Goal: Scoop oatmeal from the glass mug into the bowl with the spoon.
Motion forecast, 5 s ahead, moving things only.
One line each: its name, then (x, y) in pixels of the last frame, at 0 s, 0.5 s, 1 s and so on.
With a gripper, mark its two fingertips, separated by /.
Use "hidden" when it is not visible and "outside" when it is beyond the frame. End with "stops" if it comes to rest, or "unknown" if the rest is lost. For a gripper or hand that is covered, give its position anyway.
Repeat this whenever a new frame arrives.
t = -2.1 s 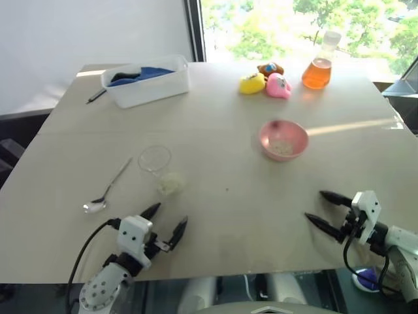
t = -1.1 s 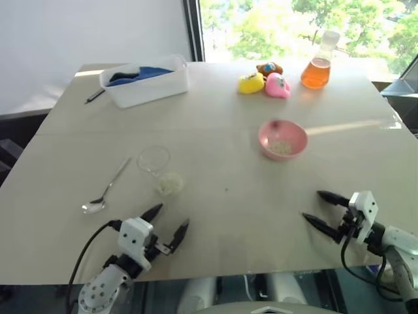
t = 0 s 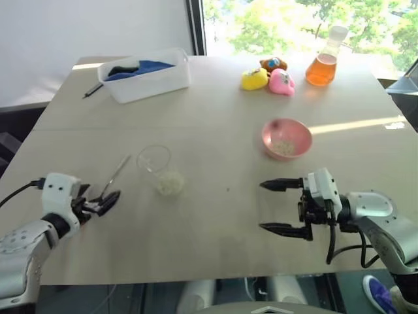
metal spoon: (107, 188) (108, 185) (101, 189) (136, 150) (183, 103) (212, 77) (216, 80) (215, 82) (230, 79) (247, 80) (253, 103)
left gripper: (90, 184)/(121, 191) (107, 186)/(111, 188) (101, 193)/(104, 195) (132, 158)/(135, 161) (174, 112)/(177, 116) (202, 88)/(204, 92) (207, 90)/(209, 96) (206, 92)/(208, 97) (144, 106)/(161, 115) (90, 131)/(116, 138) (104, 157)/(125, 163)
right gripper: (259, 185)/(259, 225) (259, 184)/(257, 224) (258, 182)/(256, 221) (245, 136)/(244, 164) (229, 79)/(230, 93) (218, 42)/(219, 47) (219, 41)/(221, 45) (223, 44)/(225, 49) (240, 44)/(242, 48) (258, 47)/(260, 52) (263, 71)/(265, 75)

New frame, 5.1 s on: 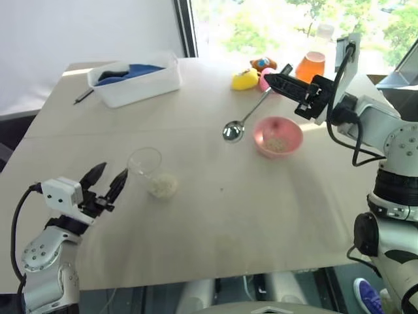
metal spoon: (254, 107) (256, 107) (259, 106) (246, 102) (217, 102) (216, 133) (216, 137) (234, 122) (252, 108) (266, 98) (276, 95)
glass mug: (153, 173) (153, 173) (153, 172) (165, 166) (193, 156) (206, 149) (209, 144) (218, 139) (226, 135) (230, 133) (225, 135)
left gripper: (106, 162)/(127, 168) (120, 152)/(138, 159) (133, 148)/(144, 155) (152, 146)/(155, 149) (180, 134)/(184, 137) (195, 124)/(198, 127) (201, 120)/(203, 124) (206, 117)/(209, 121) (212, 115)/(215, 119) (214, 114)/(217, 118) (210, 114)/(213, 118)
right gripper: (264, 75)/(266, 79) (266, 74)/(268, 79) (270, 74)/(272, 79) (257, 69)/(259, 73) (224, 64)/(226, 68) (215, 107)/(213, 111) (221, 112)/(219, 114) (243, 97)/(242, 100) (264, 83)/(265, 86) (283, 74)/(284, 78) (299, 73)/(300, 77)

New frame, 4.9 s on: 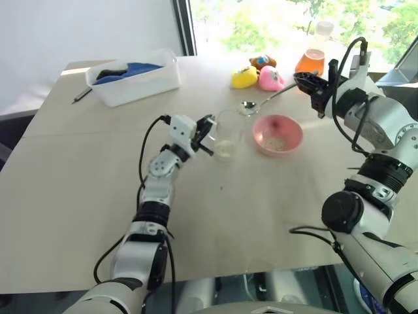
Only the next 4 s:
metal spoon: (272, 96) (276, 101) (276, 108) (262, 112) (238, 114) (219, 123) (211, 140) stops
glass mug: (227, 135) (216, 135) (205, 135) (204, 137) (206, 139) (207, 142) stops
left gripper: (212, 114)/(215, 118) (199, 115)/(203, 119) (187, 116)/(190, 120) (186, 119)/(189, 123) (188, 123)/(191, 127) (189, 125)/(192, 129) (186, 128)/(191, 133) (180, 142)/(192, 148) (172, 175)/(184, 183)
right gripper: (294, 74)/(295, 78) (291, 78)/(290, 83) (280, 86)/(278, 90) (263, 88)/(262, 91) (241, 88)/(240, 91) (228, 86)/(226, 89) (250, 62)/(246, 66) (268, 80)/(262, 84) (297, 154)/(285, 166)

